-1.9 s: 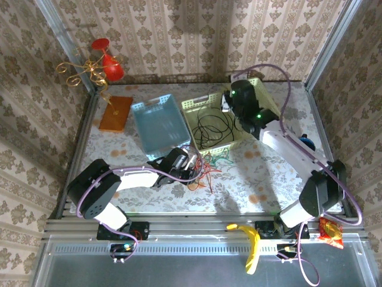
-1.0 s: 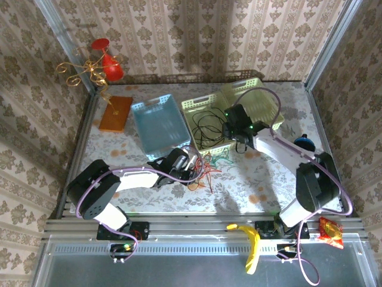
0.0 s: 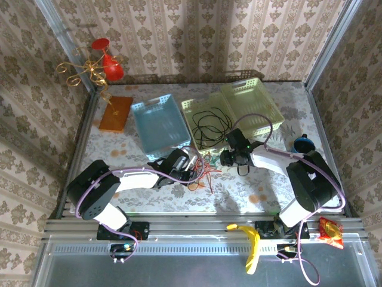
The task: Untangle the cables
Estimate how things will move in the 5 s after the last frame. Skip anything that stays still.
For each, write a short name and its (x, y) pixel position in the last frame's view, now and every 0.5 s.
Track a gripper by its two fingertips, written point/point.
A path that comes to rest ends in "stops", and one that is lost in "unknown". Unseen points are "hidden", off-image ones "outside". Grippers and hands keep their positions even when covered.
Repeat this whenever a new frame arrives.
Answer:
green cable: (218, 158) (217, 157) (217, 157) (217, 157) (217, 157) (218, 158) (221, 160) (224, 161) (227, 162) (227, 164) (227, 166)
robot's right gripper: (224, 160)/(232, 160) (235, 159)/(235, 159) (256, 153)/(256, 153) (226, 163)/(235, 163) (223, 158)/(233, 156) (230, 153)/(230, 153) (252, 146)/(253, 146) (268, 144)/(269, 144) (246, 161)/(247, 161) (245, 167)/(245, 167) (237, 172)/(238, 172)

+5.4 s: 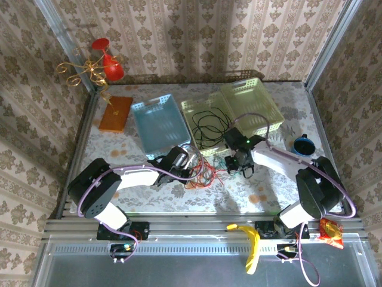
green cable: (227, 167) (228, 161) (221, 160) (220, 161) (224, 160) (230, 159) (234, 158) (238, 157) (242, 155) (249, 153) (255, 151)
green cable: (216, 164) (216, 163) (215, 163) (215, 163) (217, 162) (220, 162) stops
green cable: (205, 170) (205, 170) (205, 170) (205, 170) (205, 171) (206, 171) (206, 172) (205, 173) (202, 175) (198, 176) (193, 178)
robot's left gripper: (190, 173)/(190, 173) (190, 173)/(190, 173) (190, 173)/(190, 173) (190, 173)/(190, 173) (190, 173)/(190, 173) (181, 166)/(192, 173) (208, 145)/(217, 155) (218, 158)/(225, 167) (225, 158)/(231, 167) (227, 162)/(227, 162) (216, 165)/(216, 165)
robot's right gripper: (234, 169)/(234, 169) (239, 160)/(240, 160) (230, 160)/(230, 160) (226, 158)/(226, 158) (255, 159)/(256, 159) (258, 158)/(259, 158) (255, 156)/(255, 156) (256, 152)/(257, 152) (257, 150)/(257, 151) (268, 145)/(269, 146) (285, 146)/(285, 146)

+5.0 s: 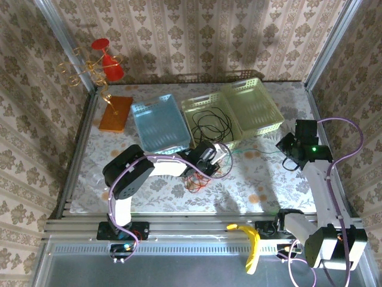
red cable bundle: (199, 177) (197, 178) (195, 180) (195, 180) (195, 180) (195, 180) (194, 180) (192, 181) (192, 181) (188, 181) (185, 182)
green cable: (255, 151) (270, 151) (279, 124) (255, 112) (251, 114) (247, 115) stops
green cable: (222, 161) (222, 160) (215, 166) (215, 166) (215, 166) (215, 166) (213, 166) (212, 166) (210, 166) (207, 167) (204, 167)
green cable: (193, 178) (190, 179) (186, 182) (186, 182) (186, 182) (186, 182) (185, 182) (183, 182) (182, 182) (179, 183) (176, 184)
robot's left gripper: (216, 165)/(216, 165) (214, 166)/(214, 166) (211, 167)/(212, 167) (211, 167)/(211, 167) (211, 167)/(211, 167) (210, 167)/(211, 168) (210, 168)/(210, 168) (212, 170)/(212, 170) (212, 172)/(212, 172) (211, 172)/(211, 172) (204, 173)/(207, 176)
robot's right gripper: (285, 146)/(286, 146) (295, 142)/(296, 142) (304, 130)/(304, 130) (272, 118)/(272, 118) (259, 105)/(259, 106) (256, 116)/(266, 120) (229, 153)/(238, 154) (221, 157)/(229, 158) (220, 157)/(227, 156) (217, 158)/(225, 156) (213, 159)/(221, 157)

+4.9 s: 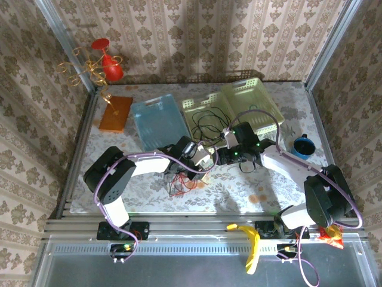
red cable bundle: (185, 182) (186, 183) (187, 183) (187, 182) (191, 180) (199, 177) (200, 176) (202, 175) stops
green cable: (204, 167) (203, 168) (202, 168) (202, 167) (203, 167) (220, 162) (234, 156) (249, 150) (263, 143) (275, 136) (261, 120)
green cable: (176, 184) (177, 185) (178, 186) (178, 186) (181, 186) (187, 184) (190, 184) (192, 183) stops
robot's left gripper: (205, 175)/(205, 175) (207, 156)/(217, 172) (184, 163)/(194, 172) (184, 165)/(193, 172) (190, 168)/(192, 170) (195, 167)/(195, 167) stops
robot's right gripper: (213, 160)/(221, 158) (220, 158)/(228, 156) (210, 163)/(218, 160) (207, 159)/(215, 155) (212, 158)/(212, 158) (233, 154)/(233, 154) (256, 146)/(256, 146) (284, 149)/(284, 149) (302, 150)/(302, 150) (306, 135)/(306, 135) (301, 128)/(302, 129)

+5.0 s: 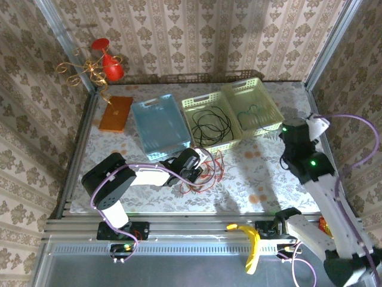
red cable bundle: (203, 174) (203, 174) (203, 174) (202, 175) (201, 176) (201, 177) (198, 178) (203, 174) (210, 168) (213, 167) (214, 167)
green cable: (261, 120) hidden hidden (242, 111) stops
green cable: (194, 182) (194, 182) (194, 182) (193, 182) (193, 182) (193, 182) (193, 182) (201, 178) (223, 162) (229, 160) (228, 157)
robot's left gripper: (198, 167)/(198, 167) (198, 167)/(198, 167) (197, 167)/(198, 167) (195, 164)/(199, 168) (187, 155)/(199, 162) (165, 166)/(179, 170) (148, 167)/(164, 166) (170, 168)/(184, 173) (179, 166)/(190, 171) (185, 166)/(195, 172) (214, 157)/(222, 170)
robot's right gripper: (300, 128)/(301, 128) (281, 119)/(281, 120) (264, 114)/(273, 122) (255, 124)/(266, 129) (211, 169)/(221, 164) (195, 180)/(201, 174) (187, 188)/(191, 183) (198, 178)/(198, 178) (221, 157)/(221, 157) (229, 156)/(230, 156) (227, 155)/(228, 155)

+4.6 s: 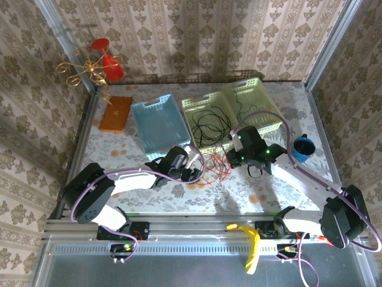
green cable: (230, 160) (228, 157) (233, 152) (238, 152) (238, 155) (235, 164) (236, 168) (251, 164) (248, 126) (244, 116) (242, 115)
robot's left gripper: (189, 165)/(200, 173) (215, 159)/(223, 171) (221, 161)/(227, 171) (216, 163)/(218, 166) (214, 163)/(214, 163) (214, 153)/(215, 153) (209, 142)/(209, 142) (205, 142)/(205, 142) (208, 149)/(208, 149) (210, 141)/(210, 142) (221, 117)/(221, 117)
robot's right gripper: (229, 157)/(230, 157) (227, 153)/(228, 153) (231, 150)/(232, 150) (237, 146)/(238, 146) (236, 155)/(238, 155) (229, 167)/(230, 167) (231, 170)/(233, 169) (249, 165)/(250, 165) (251, 117)/(256, 118) (251, 120)/(259, 122) (261, 139)/(269, 141)

